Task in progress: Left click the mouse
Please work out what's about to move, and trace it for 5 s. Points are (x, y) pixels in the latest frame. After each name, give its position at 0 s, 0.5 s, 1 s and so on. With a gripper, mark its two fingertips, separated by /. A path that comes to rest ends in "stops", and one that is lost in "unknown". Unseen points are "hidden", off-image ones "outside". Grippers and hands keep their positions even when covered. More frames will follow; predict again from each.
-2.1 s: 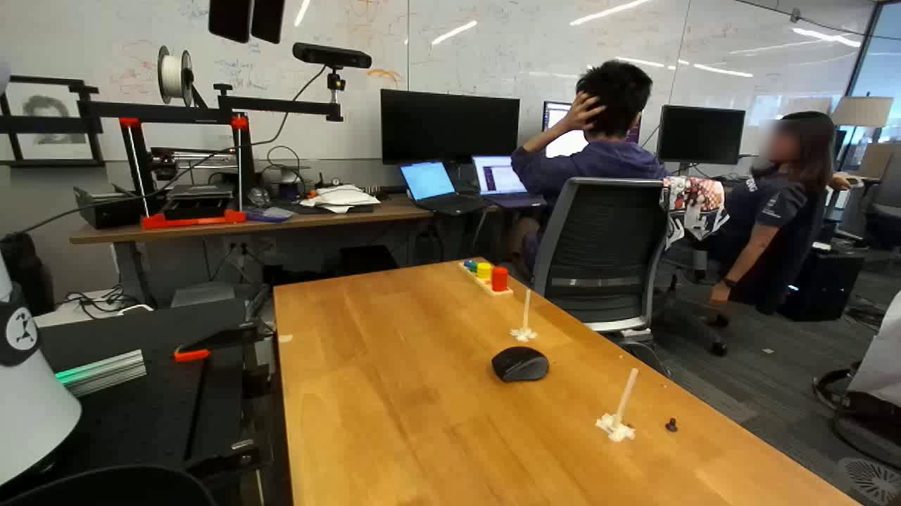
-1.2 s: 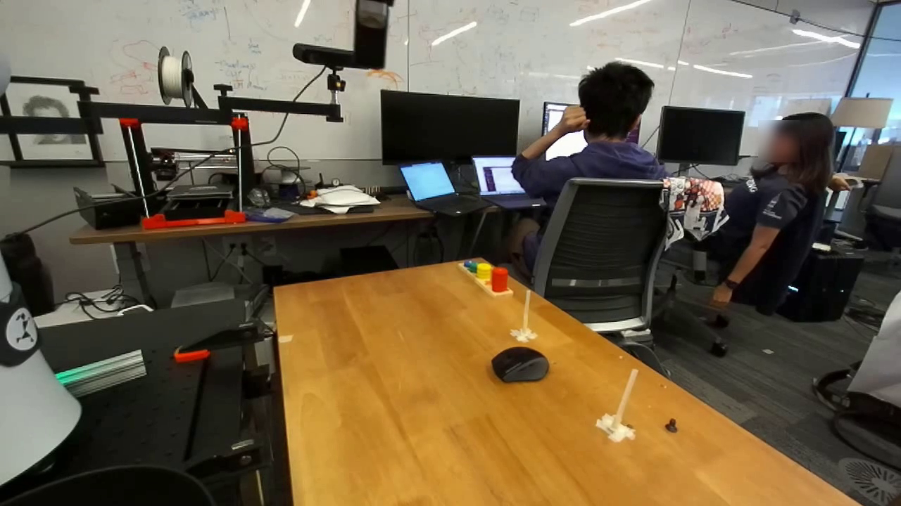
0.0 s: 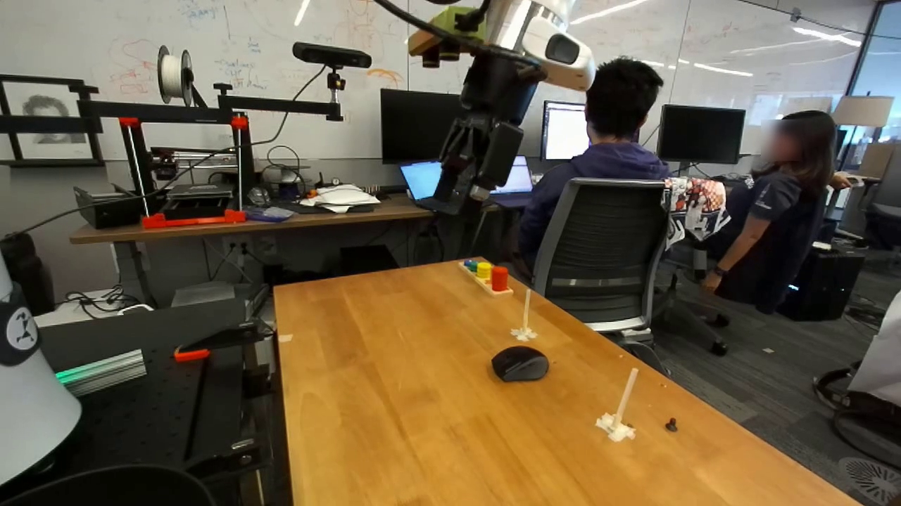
gripper: (467, 221)/(443, 204) (436, 265)/(414, 248) (469, 290)/(445, 275) (501, 291)/(473, 278) (555, 293)/(526, 284) (523, 325)/(512, 319) (517, 338)/(517, 338) (516, 351)/(515, 351) (517, 360)/(516, 359) (519, 356)/(519, 356) (531, 331)/(530, 330)

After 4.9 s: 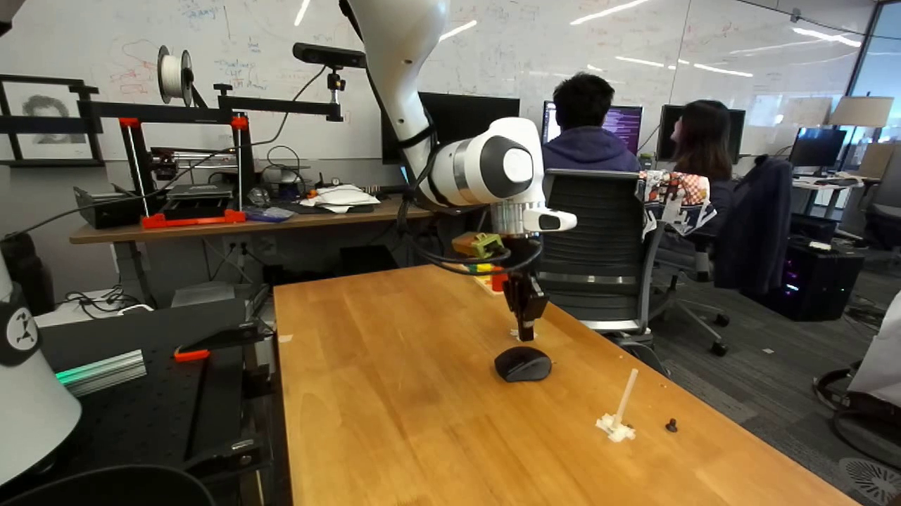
gripper: (527, 340)/(527, 340) (535, 308)/(535, 307) (528, 295)/(527, 295) (522, 280)/(521, 280) (517, 286)/(516, 286) (514, 301)/(513, 301) (516, 327)/(515, 327) (518, 350)/(518, 350) (522, 361)/(521, 361) stops

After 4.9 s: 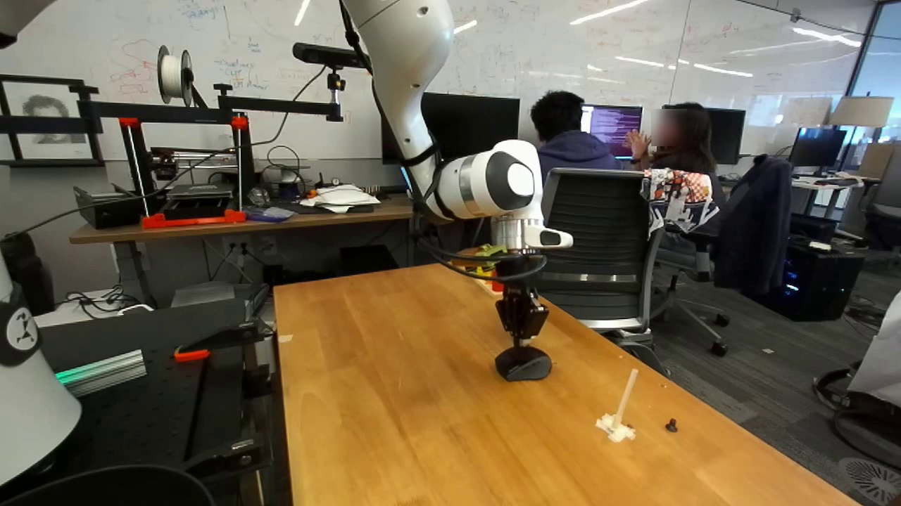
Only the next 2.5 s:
gripper: (523, 360)/(522, 360) (522, 332)/(521, 331) (509, 276)/(508, 275) (507, 238)/(506, 237) (512, 214)/(504, 211) (512, 213)/(500, 210)

